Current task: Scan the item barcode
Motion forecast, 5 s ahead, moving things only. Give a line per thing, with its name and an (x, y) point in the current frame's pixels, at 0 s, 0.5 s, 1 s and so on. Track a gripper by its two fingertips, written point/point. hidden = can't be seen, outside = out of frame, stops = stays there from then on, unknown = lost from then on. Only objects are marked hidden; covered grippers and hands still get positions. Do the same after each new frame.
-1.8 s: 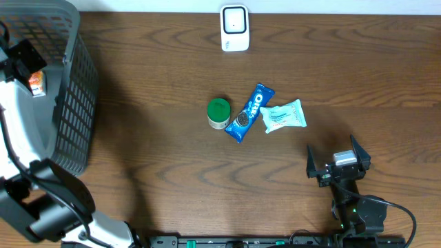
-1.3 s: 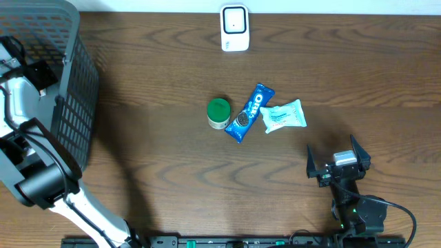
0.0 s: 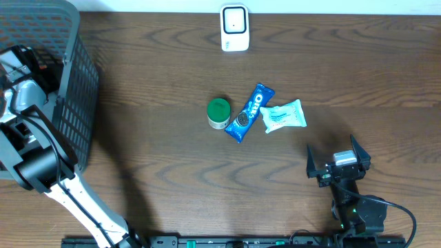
small orange box: hidden hidden (77, 15) (127, 53) (173, 97) (192, 127) stops
robot's left gripper: (38, 86)/(48, 82) (29, 88)/(39, 84) (7, 34)/(21, 28) (139, 65)/(150, 64) (175, 115)/(187, 112) (190, 117)/(196, 116) (191, 124)/(192, 124) (163, 65)/(200, 62) (12, 34)/(85, 23) outside outside

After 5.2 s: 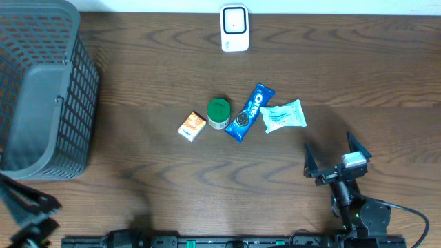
robot's left gripper: outside (2, 185)/(70, 169) (4, 189)/(71, 173) (55, 166)/(110, 162) (68, 156)/(115, 148) (92, 148)/(130, 139) (106, 152)/(141, 145) (111, 160)/(145, 152) (114, 168)/(147, 161) (117, 184)/(150, 176) (118, 182)/(150, 174)
robot's right gripper: (306, 142)/(344, 132) (281, 116)/(315, 103) (209, 107)/(239, 92) (207, 98)/(242, 90) (206, 101)/(241, 95) (205, 108)/(237, 103) (206, 109)/(236, 104) (210, 118)/(237, 113) (213, 119)/(232, 115) stops

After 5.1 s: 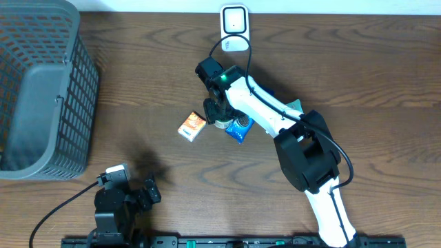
white jar with green lid: (223, 114) (223, 114) (223, 114) (225, 113) (227, 113) (224, 107) (223, 105) hidden hidden hidden hidden
robot's left gripper: (118, 182)/(150, 174) (103, 182)/(137, 171) (91, 160)/(126, 146) (90, 152)/(125, 140) stops
robot's right gripper: (213, 119)/(232, 115) (213, 119)/(232, 116) (213, 119)/(232, 116) (214, 120)/(232, 116) (220, 127)/(240, 122) (210, 110)/(232, 106) (206, 107)/(228, 106) (222, 55)/(244, 55) (233, 12)/(256, 13) (228, 3)/(249, 6) (227, 8)/(247, 9)

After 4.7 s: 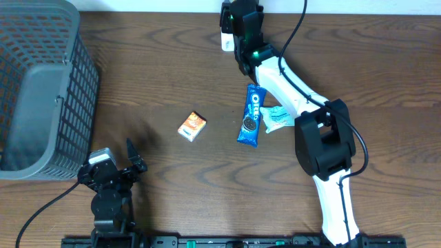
white jar with green lid: hidden hidden hidden (409, 81) (432, 123) (438, 137) stops
robot's right gripper: (228, 1)/(249, 3) (227, 12)/(247, 12) (294, 25)/(316, 30) (417, 73)/(428, 92) (440, 115)/outside outside (422, 44)/(437, 84) (279, 67)/(312, 81) (241, 97)/(272, 103) (233, 93)/(263, 98) (259, 104)/(290, 100)

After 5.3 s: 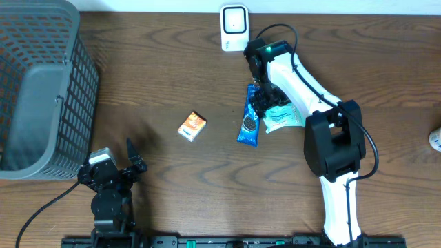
light teal wipes packet: (283, 116) (283, 116) (283, 117) (283, 117) (271, 121) (250, 126) (232, 130) (227, 121) (229, 127) (230, 79) hidden
robot's right gripper: (266, 116)/(294, 100) (262, 119)/(287, 109) (269, 126)/(291, 117) (288, 118)/(288, 118) (259, 124)/(259, 124) (253, 125)/(253, 125) (243, 134)/(243, 134) (239, 128)/(239, 128) (241, 131)/(241, 131) (239, 83)/(239, 83) (236, 37)/(236, 37)

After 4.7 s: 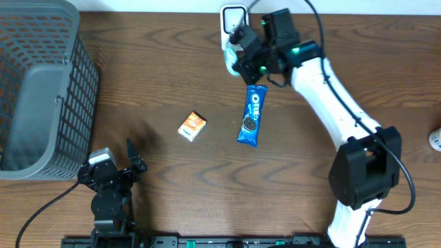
light teal wipes packet: (233, 59) hidden (240, 28) hidden hidden hidden hidden (414, 121) stops
robot's right gripper: (233, 63)/(233, 63) (241, 32)/(241, 32) (233, 43)/(233, 43) (239, 42)/(239, 42) (257, 56)/(257, 56) (378, 68)/(378, 68) (423, 110)/(430, 113) (368, 71)/(403, 88) (254, 79)/(283, 88) (218, 103)/(249, 104) (231, 104)/(258, 106)

